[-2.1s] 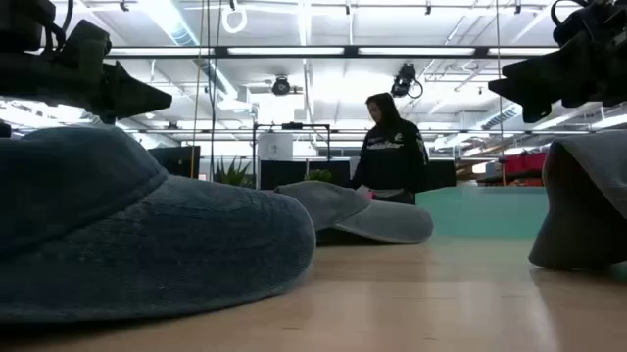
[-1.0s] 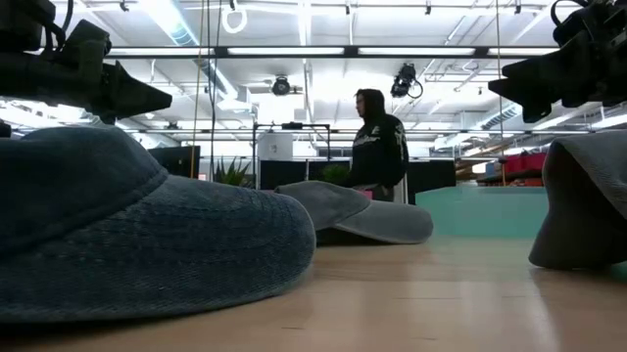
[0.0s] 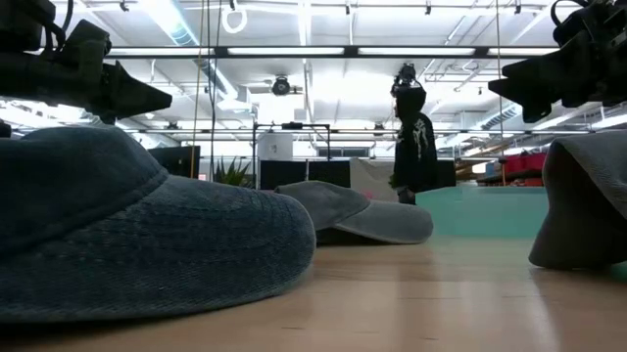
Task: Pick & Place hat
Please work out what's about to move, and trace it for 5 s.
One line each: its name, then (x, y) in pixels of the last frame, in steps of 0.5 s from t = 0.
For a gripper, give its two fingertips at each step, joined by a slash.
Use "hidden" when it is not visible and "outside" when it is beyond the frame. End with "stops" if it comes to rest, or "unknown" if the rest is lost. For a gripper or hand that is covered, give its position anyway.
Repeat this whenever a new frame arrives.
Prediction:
robot's left gripper: (170, 106)/(171, 102) (170, 106)/(171, 102) (170, 106)/(171, 102) (170, 106)/(171, 102) (170, 104)/(171, 101) (171, 98)/(172, 92) (172, 94)/(172, 84) outside (220, 10)/(217, 3) (235, 27)/(233, 19) (235, 31)/(232, 22)
robot's right gripper: (502, 73)/(489, 87) (502, 73)/(489, 87) (502, 73)/(489, 87) (502, 73)/(489, 87) (502, 73)/(489, 87) (502, 73)/(489, 87) (502, 55)/(489, 75) (497, 52)/(486, 74) outside outside/(591, 30) outside

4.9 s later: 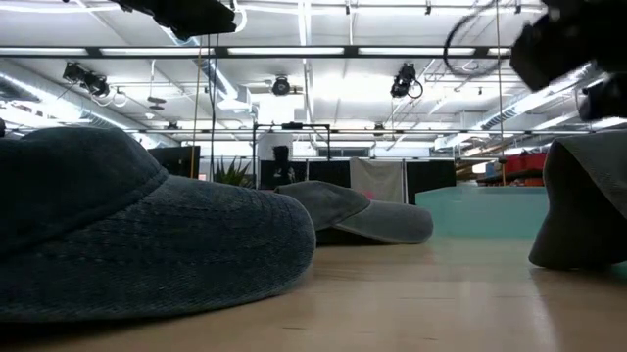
gray baseball cap: (590, 202) (583, 188) (537, 111) (494, 118) (503, 158) (510, 190) (513, 194) (520, 195) stops
robot's left gripper: (235, 29)/(233, 19) (234, 32)/(231, 23) (236, 26)/(233, 18) (236, 27)/(233, 19) (235, 28)/(233, 18) (234, 33)/(231, 23) (233, 36)/(230, 27) (233, 36)/(230, 27) (233, 36)/(230, 27) (232, 38)/(230, 26) (220, 86)/(217, 76)
robot's right gripper: outside outside (546, 64)/(546, 64) (510, 95)/(510, 95) (505, 162)/(505, 161) (526, 174)/(526, 174) (522, 179)/(523, 178) (528, 183)/(528, 183) (538, 172)/(541, 171) (476, 114)/(480, 121) (461, 126)/(464, 133)

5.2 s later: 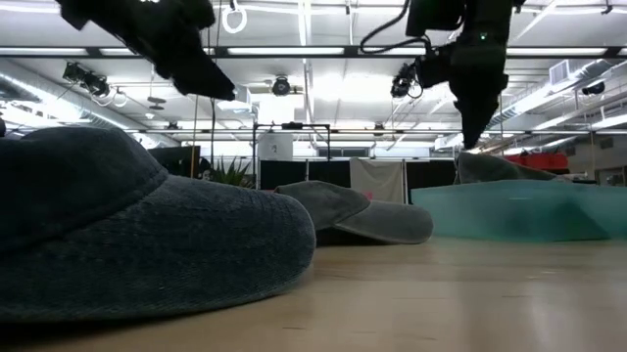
gray baseball cap: (345, 214) (345, 214) (347, 212) (373, 180) (409, 137) (418, 141) (470, 128) (497, 147) (497, 194) stops
robot's left gripper: (235, 98)/(232, 91) (293, 164)/(293, 166) (295, 223)/(295, 226) (326, 171)/(326, 171) (355, 125)/(356, 124) (362, 114)/(366, 112) (351, 125)/(360, 122) (349, 128)/(358, 126) (348, 129)/(356, 128) (341, 114)/(347, 112) (202, 80)/(202, 72)
robot's right gripper: (465, 142)/(468, 147) (504, 152)/(503, 153) (465, 150)/(473, 154) (391, 117)/(404, 131) (377, 98)/(385, 109) (403, 120)/(406, 122) (486, 120)/(486, 120) (496, 112)/(496, 111) (492, 177)/(492, 175) (512, 142)/(511, 139) (466, 127)/(469, 131)

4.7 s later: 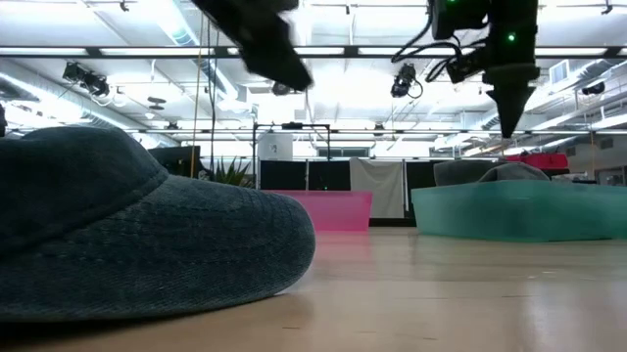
blue denim cap: hidden hidden hidden hidden (199, 150) (243, 110) (294, 125) (310, 181) (313, 181) (299, 206) (299, 209)
robot's left gripper: (304, 88)/(307, 84) (149, 113)/(148, 109) (111, 185)/(113, 188) (131, 172)/(135, 172) (145, 189)/(145, 189) (251, 63)/(251, 63) (287, 108)/(287, 108) (303, 159)/(303, 159) (309, 150)/(309, 150) (281, 177)/(281, 177) (292, 171)/(288, 176)
robot's right gripper: (506, 137)/(507, 134) (440, 115)/(445, 121) (436, 112)/(441, 119) (434, 111)/(439, 118) (434, 111)/(438, 118) (428, 108)/(432, 115) stops

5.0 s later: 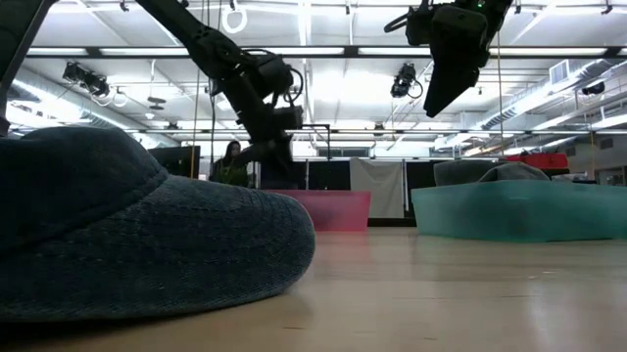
blue denim cap: (135, 230) (135, 230) (135, 230) (135, 230) (138, 216) (142, 198) (261, 164) (307, 143) (307, 157) (301, 179) (298, 195)
robot's left gripper: (292, 171)/(288, 176) (302, 115)/(299, 121) (214, 15)/outside (115, 114)/(80, 98) (92, 206)/(57, 206) (125, 180)/(124, 180) (257, 129)/(256, 129) (302, 106)/(301, 107) (299, 145)/(298, 146) (294, 165)/(292, 168) (304, 139)/(301, 149)

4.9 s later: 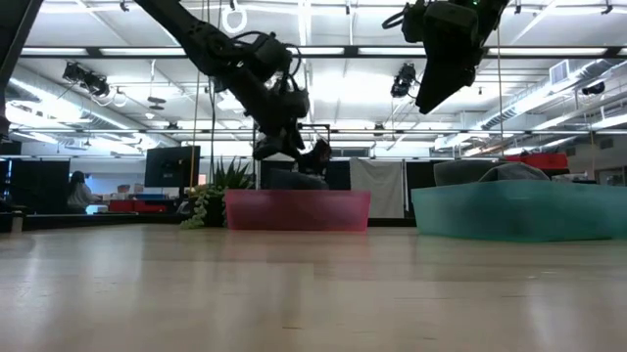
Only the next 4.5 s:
robot's left gripper: (304, 147)/(301, 156) (278, 71)/(280, 75) (191, 19)/(188, 12) (149, 11)/(144, 2) (152, 31)/(148, 23) (173, 72)/(169, 64) (175, 86)/(171, 80) (175, 95)/(171, 89) stops
robot's right gripper: (419, 104)/(423, 111) (429, 89)/(432, 98) (467, 35)/(463, 45) (497, 34)/(488, 46) (507, 46)/(496, 61) (507, 71)/(496, 83) (503, 93)/(493, 104) stops

